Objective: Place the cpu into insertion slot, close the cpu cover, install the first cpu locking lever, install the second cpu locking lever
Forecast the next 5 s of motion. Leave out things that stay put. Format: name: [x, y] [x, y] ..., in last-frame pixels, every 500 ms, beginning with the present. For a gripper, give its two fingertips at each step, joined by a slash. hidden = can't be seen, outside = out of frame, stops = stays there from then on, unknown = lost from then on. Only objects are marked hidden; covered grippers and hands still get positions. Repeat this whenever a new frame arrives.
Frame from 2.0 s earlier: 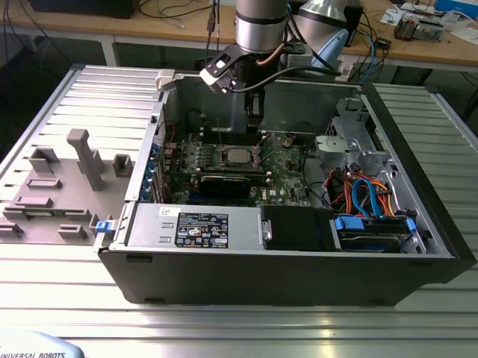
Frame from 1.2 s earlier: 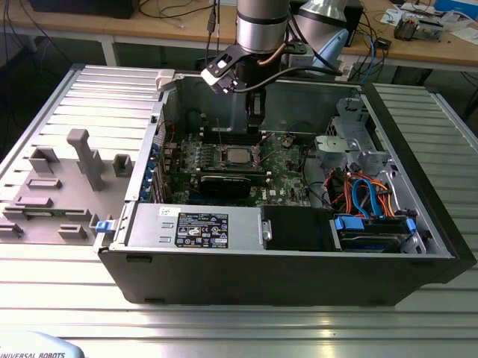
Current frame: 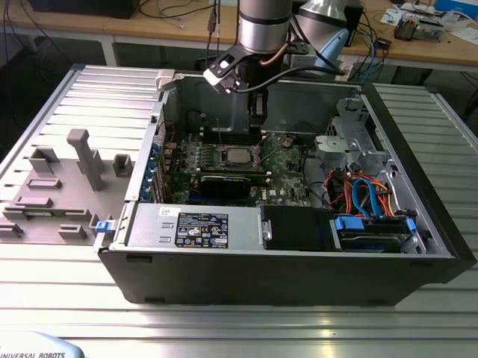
gripper: [254, 134]/[254, 133] [256, 134]/[256, 134] [256, 134]/[256, 134] [257, 134]/[257, 134] [257, 134]/[257, 134] [257, 134]/[257, 133] [257, 133]/[257, 133] [261, 133]/[261, 133] [265, 133]/[265, 133] stops

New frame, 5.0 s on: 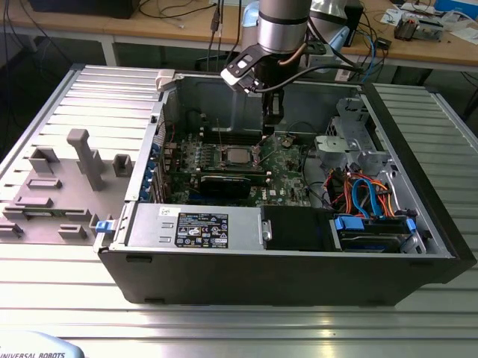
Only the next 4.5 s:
gripper: [268, 133]/[268, 133] [268, 133]/[268, 133] [268, 133]/[268, 133] [270, 134]/[270, 133] [273, 134]/[273, 134] [278, 135]/[278, 135] [283, 138]/[283, 137] [287, 140]/[287, 139] [287, 143]/[287, 143] [285, 144]/[285, 144]

